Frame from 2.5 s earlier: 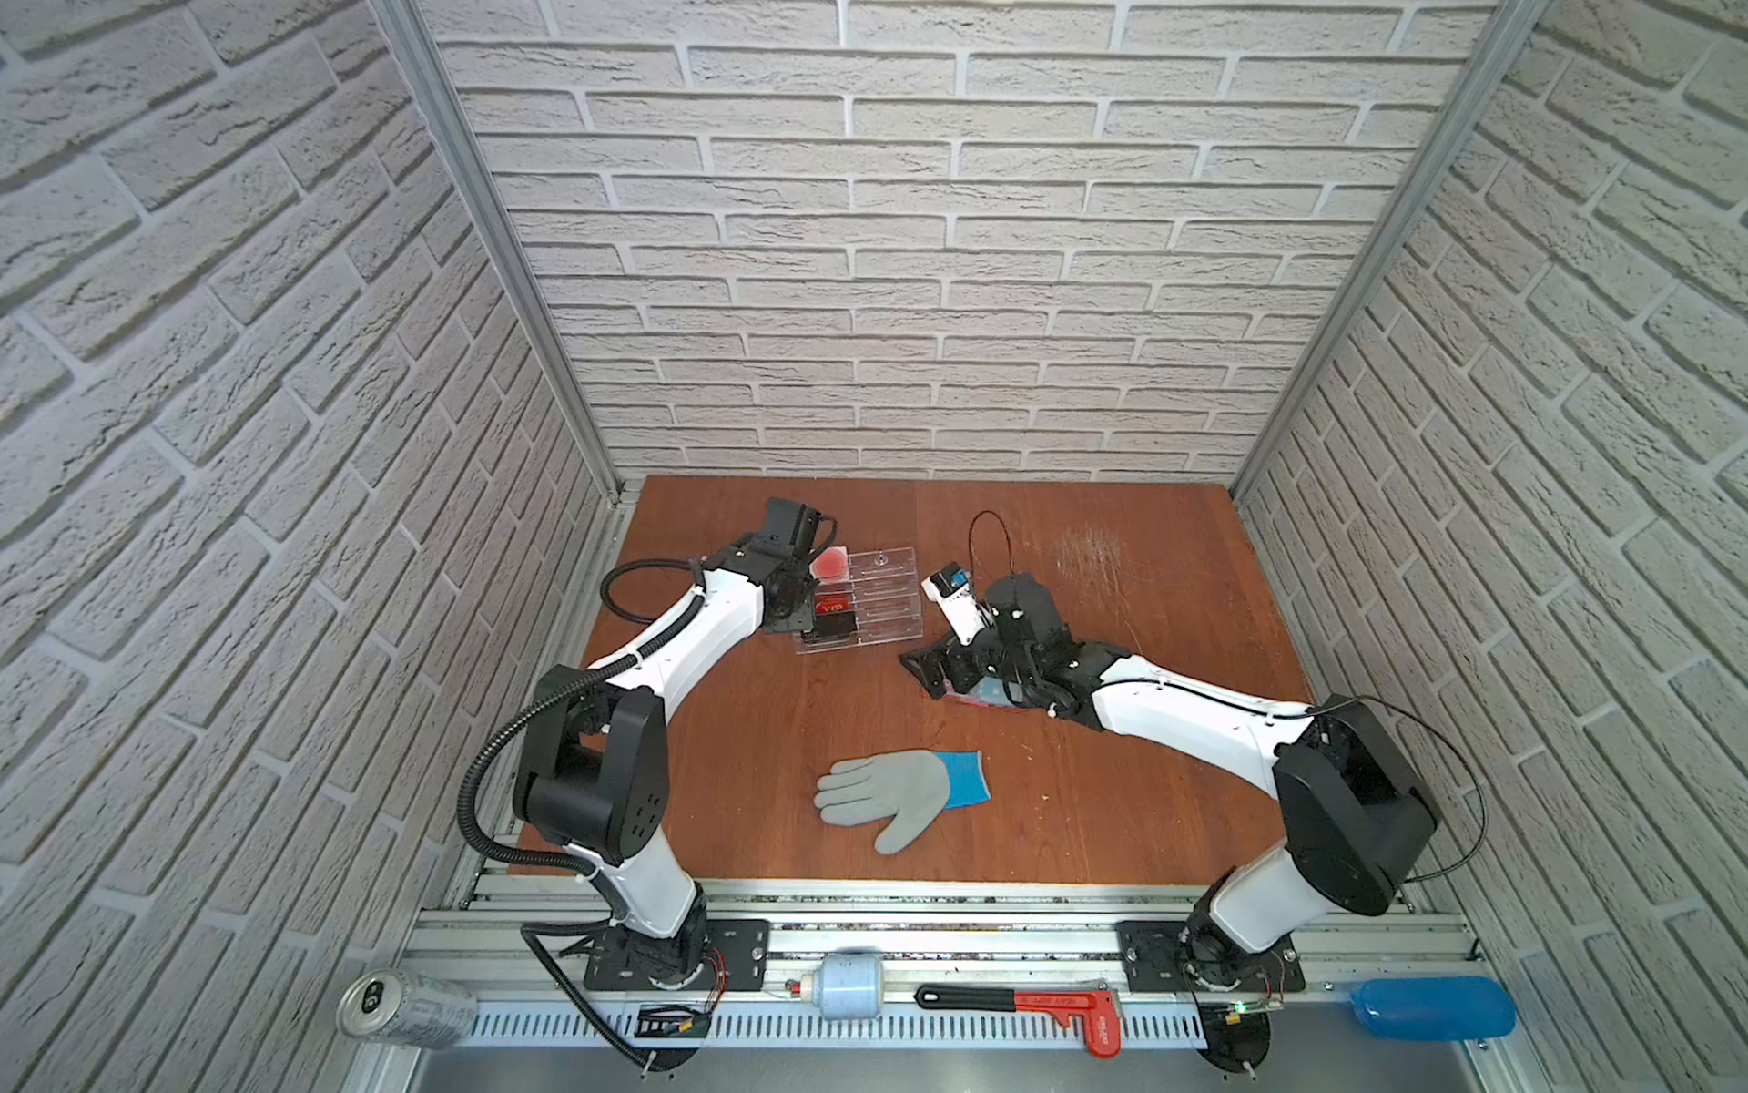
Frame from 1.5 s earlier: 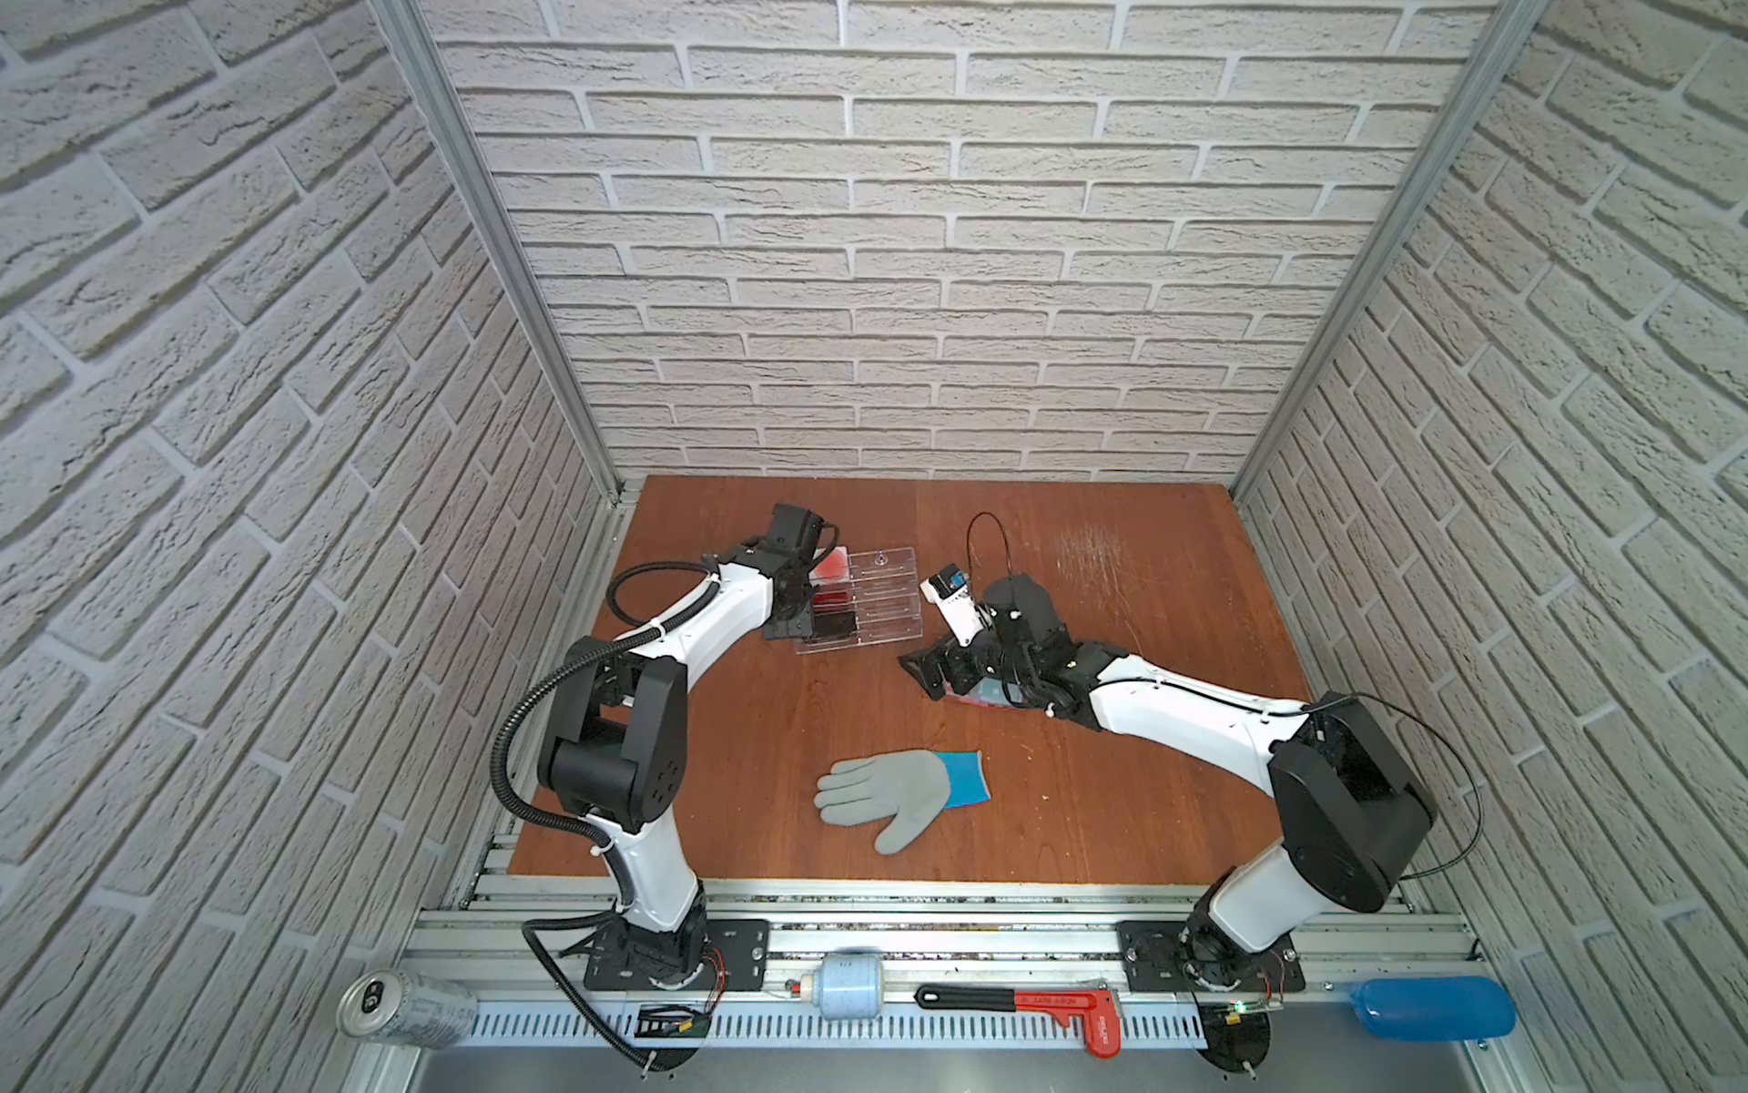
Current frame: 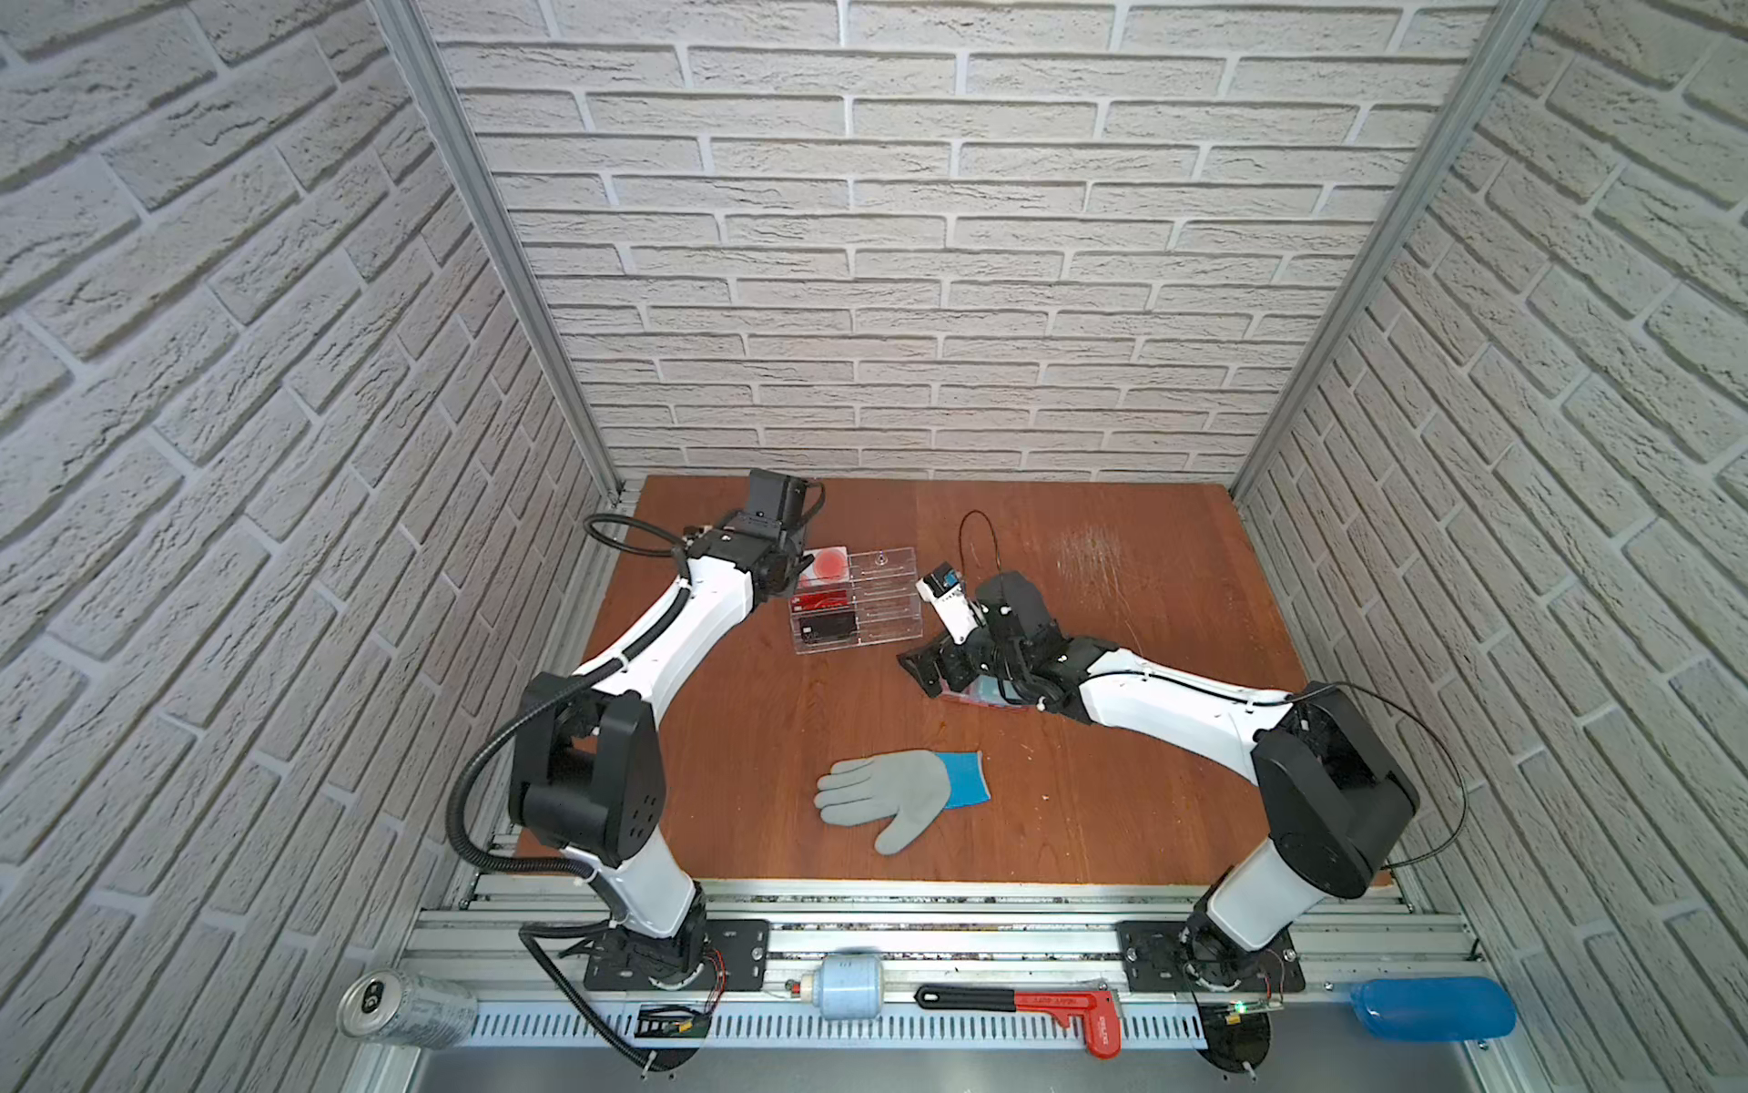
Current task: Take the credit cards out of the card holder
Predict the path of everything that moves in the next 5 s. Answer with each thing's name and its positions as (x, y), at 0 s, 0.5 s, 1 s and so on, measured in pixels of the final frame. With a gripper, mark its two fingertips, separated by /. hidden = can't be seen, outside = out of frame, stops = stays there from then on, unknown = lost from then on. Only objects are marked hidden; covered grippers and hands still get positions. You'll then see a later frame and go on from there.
left gripper: (784, 593)/(808, 566) (785, 614)/(796, 585) (789, 639)/(785, 610) (792, 655)/(779, 625) (797, 652)/(784, 622) (805, 648)/(794, 620) (854, 637)/(856, 610) (909, 621)/(922, 594) (928, 628)/(945, 603) (934, 635)/(954, 611) (936, 639)/(956, 616)
right gripper: (899, 659)/(929, 694) (869, 642)/(893, 673) (838, 624)/(855, 651) (814, 612)/(828, 637) (825, 610)/(839, 637) (858, 604)/(874, 639) (965, 604)/(969, 645) (972, 640)/(975, 670) (965, 647)/(972, 669) stops

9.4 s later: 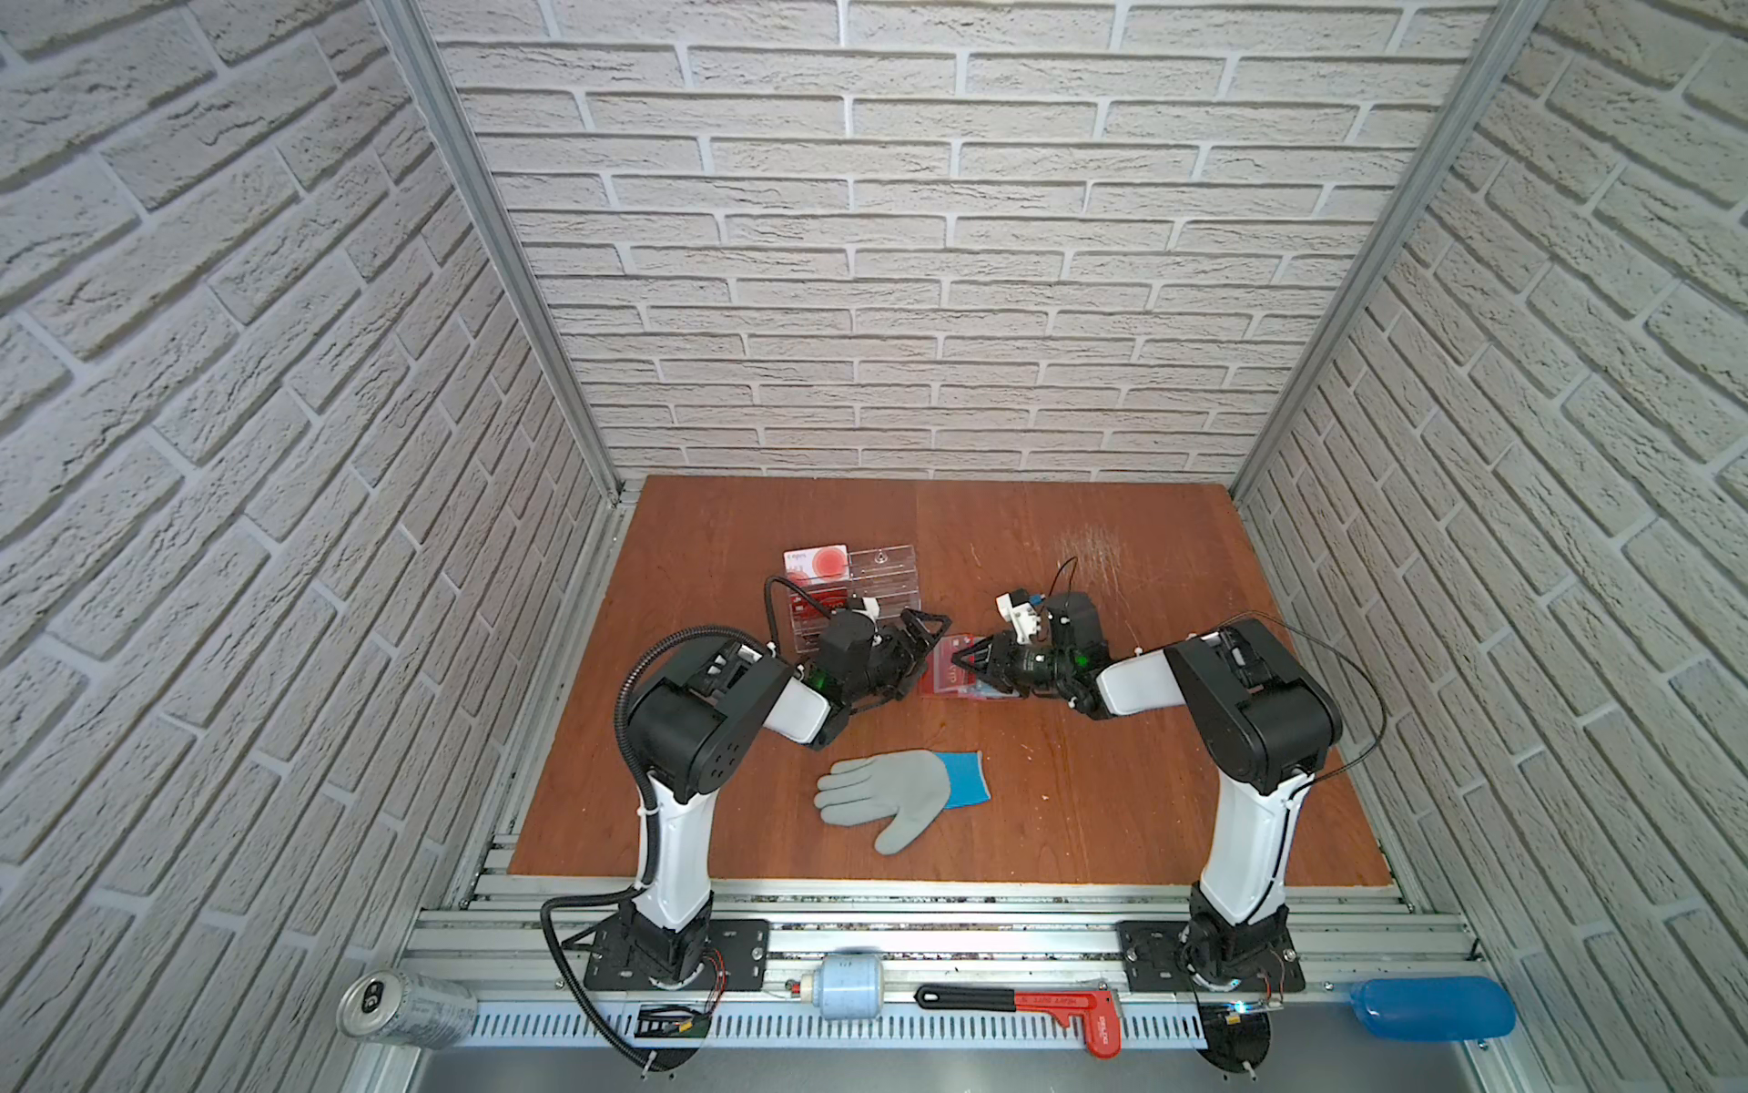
red credit card: (961, 661) (966, 659) (972, 659) (975, 659) (980, 659) (991, 650) (1010, 612) (967, 569) (890, 574) (849, 584) (828, 587)
left gripper: (926, 650)/(948, 620) (926, 650)/(948, 620) (926, 650)/(948, 620) (926, 650)/(948, 620) (926, 650)/(948, 620) (926, 650)/(948, 620) (926, 644)/(943, 620) (875, 624)/(887, 596) (778, 625)/(785, 595) (766, 642)/(778, 612) (762, 648)/(776, 618)
right gripper: (956, 656)/(959, 661) (961, 656)/(964, 661) (966, 658)/(969, 664) (972, 659)/(974, 664) (980, 661)/(983, 667) (997, 650)/(1000, 656) (1016, 613)/(1018, 619) (977, 571)/(980, 577) (904, 574)/(906, 579) (861, 584)/(864, 590) (839, 587)/(842, 593)

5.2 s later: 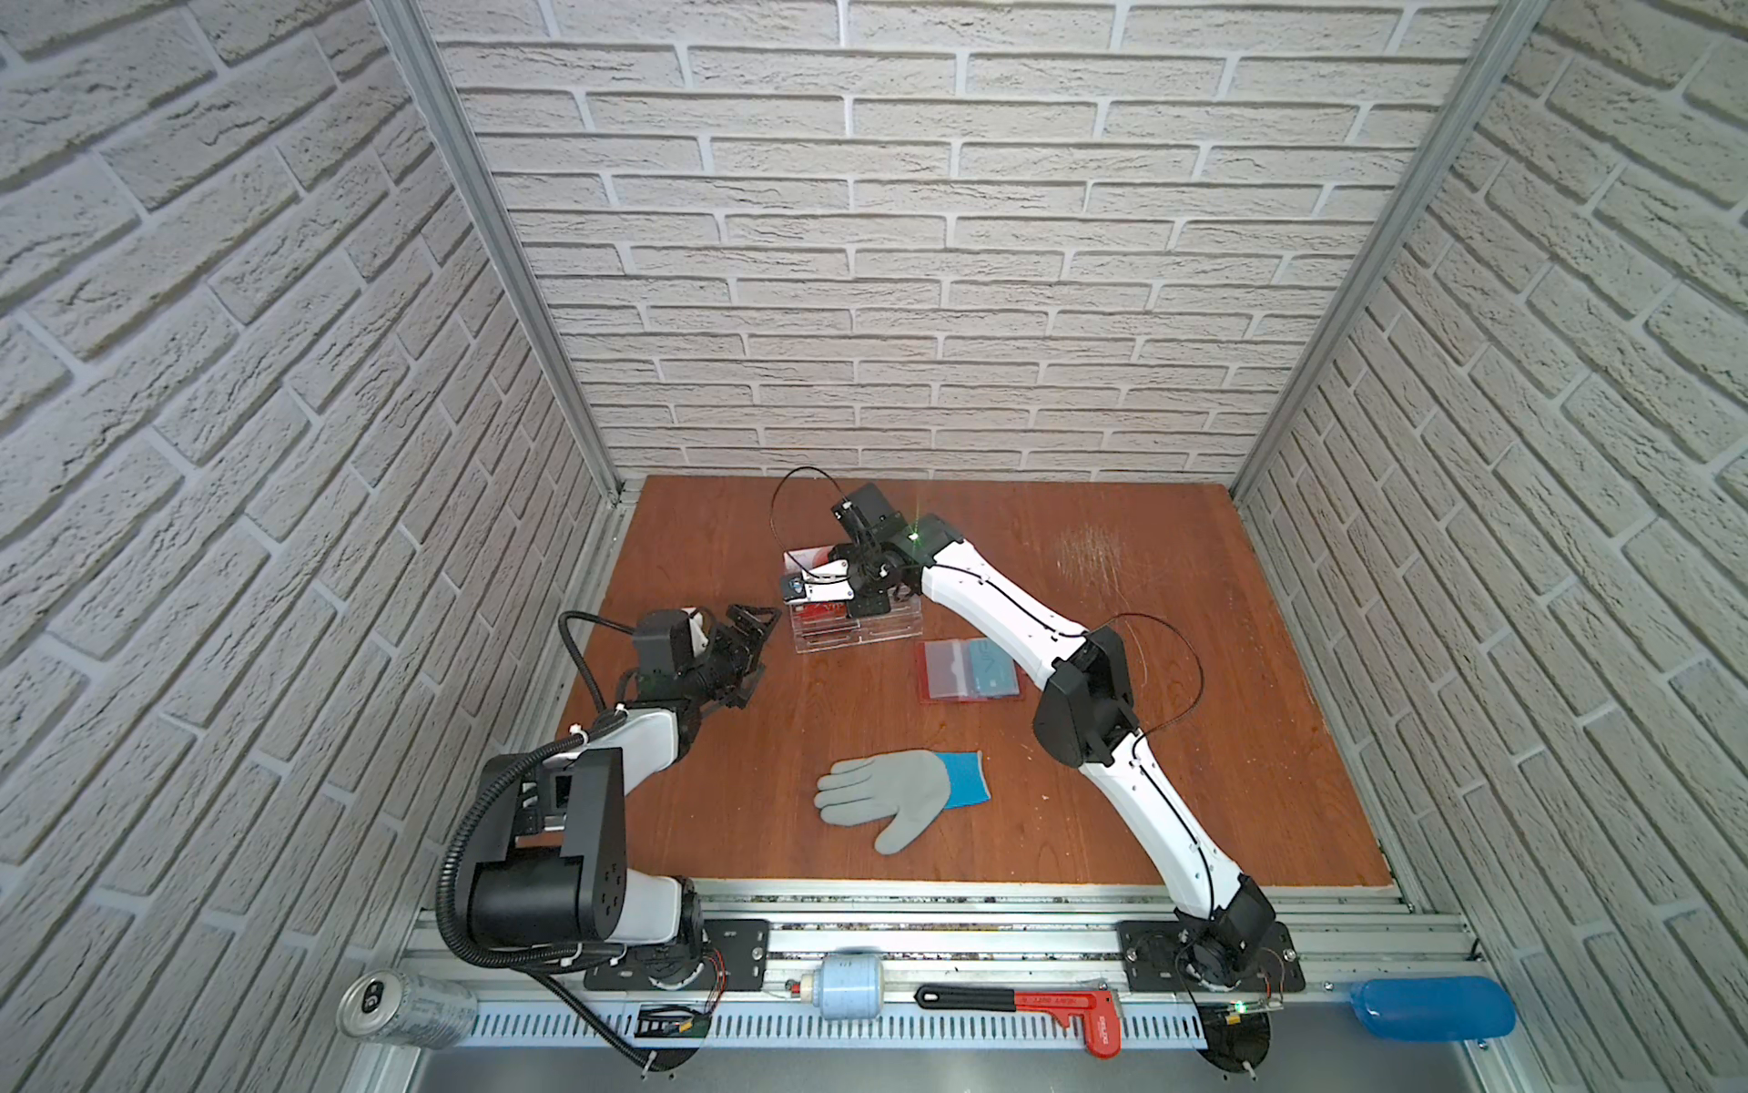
left gripper: (762, 648)/(776, 618) (762, 648)/(776, 618) (762, 648)/(776, 618) (762, 648)/(776, 618) (762, 648)/(776, 618) (762, 648)/(776, 618) (797, 624)/(810, 597) (831, 601)/(845, 576) (851, 584)/(864, 559) stops
right gripper: (836, 587)/(839, 593) (833, 585)/(836, 590) (833, 585)/(836, 590) (828, 593)/(830, 601) (828, 590)/(833, 607) (828, 590)/(833, 609) (877, 582)/(888, 608) (926, 573)/(942, 607) (955, 570)/(974, 608) (954, 576)/(973, 611) (947, 583)/(968, 619)

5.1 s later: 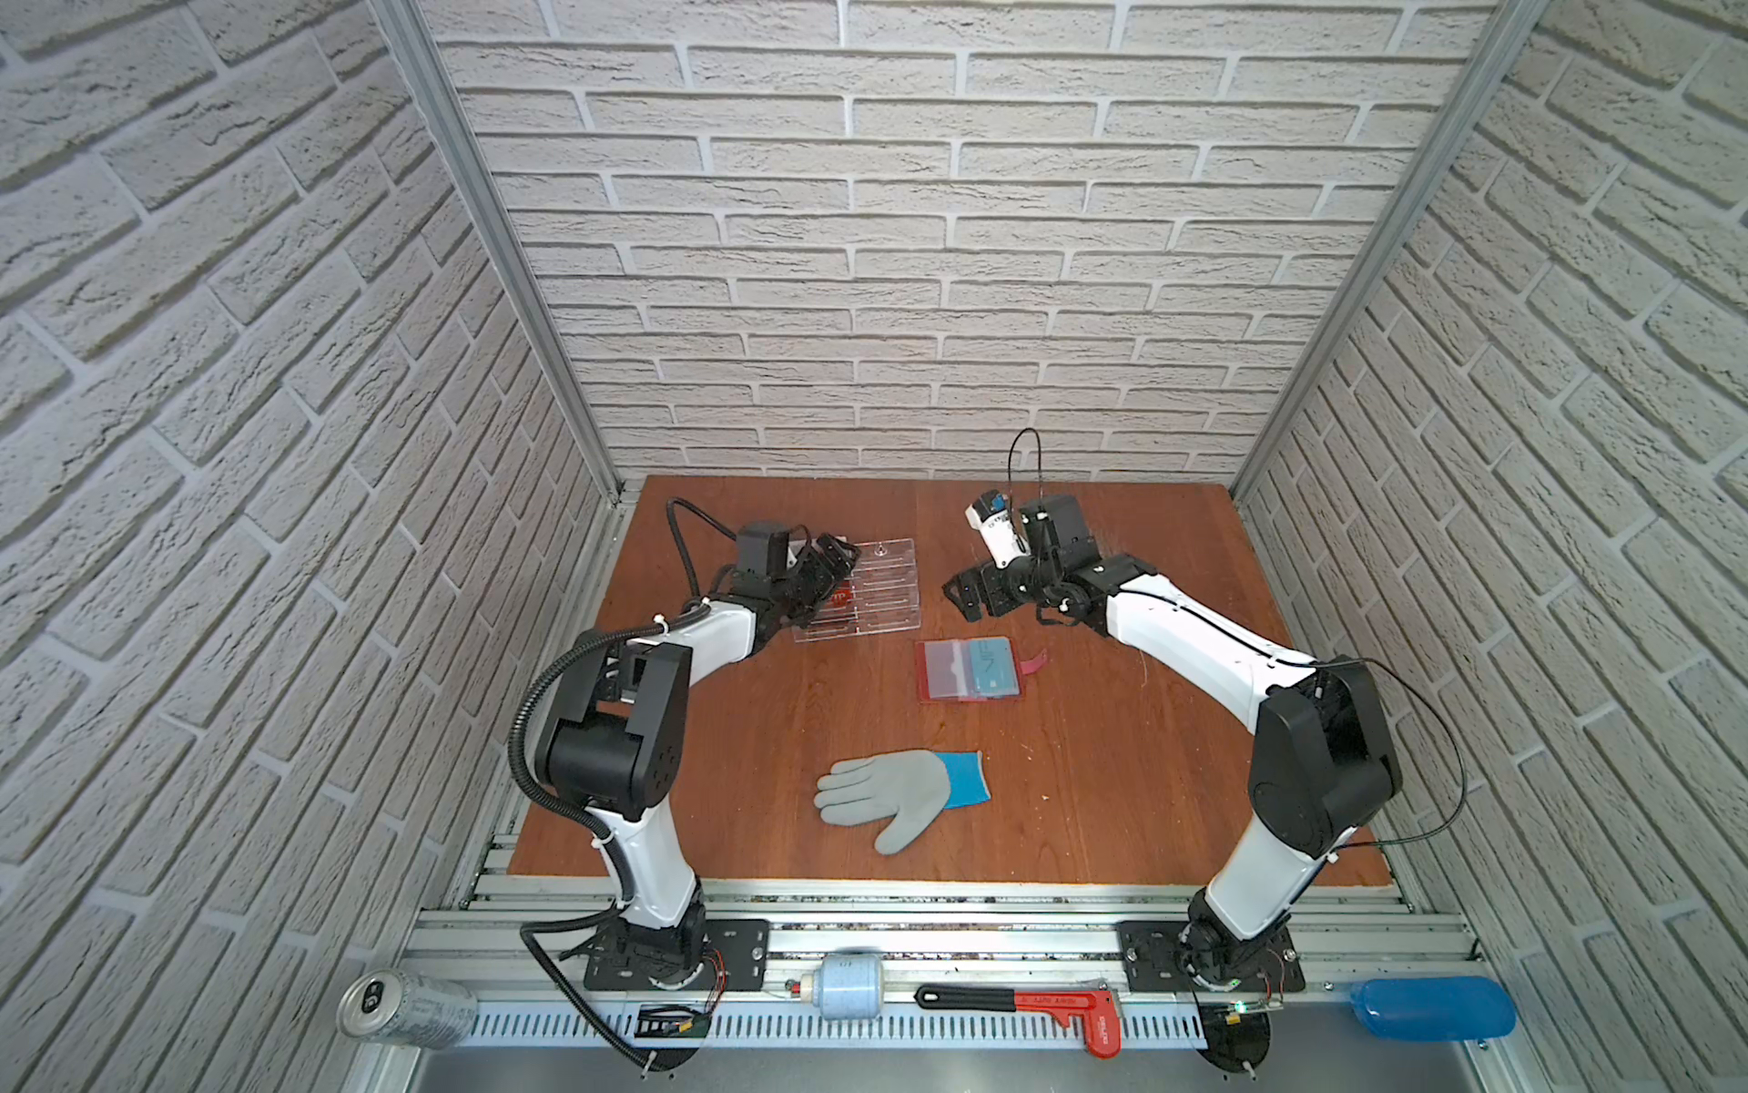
left gripper: (844, 574)/(855, 549) (855, 601)/(869, 577) (863, 618)/(877, 596) (851, 596)/(862, 572) (845, 598)/(856, 573) (787, 632)/(786, 599) (691, 683)/(672, 637) (707, 672)/(680, 642) (726, 667)/(710, 637) stops
right gripper: (945, 585)/(967, 620) (942, 598)/(967, 631) (942, 601)/(967, 634) (942, 604)/(967, 637) (942, 605)/(967, 638) (1000, 601)/(1019, 639) (1095, 596)/(1106, 642) (1112, 656)/(1125, 691) (1087, 659)/(1101, 694) (1103, 642)/(1103, 680) (1102, 645)/(1100, 683)

